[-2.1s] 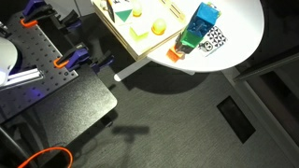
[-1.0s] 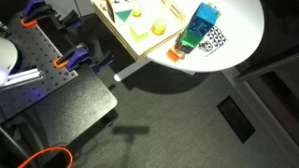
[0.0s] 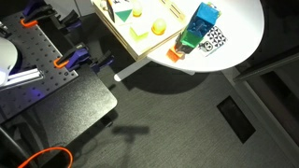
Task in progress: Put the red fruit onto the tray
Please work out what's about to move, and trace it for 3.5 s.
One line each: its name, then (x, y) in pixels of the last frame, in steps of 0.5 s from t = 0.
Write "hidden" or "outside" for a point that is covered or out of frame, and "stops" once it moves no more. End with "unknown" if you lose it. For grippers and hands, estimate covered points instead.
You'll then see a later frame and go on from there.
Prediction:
dark red fruit: hidden hidden hidden hidden (159, 2) (151, 15) (146, 23) (146, 23)

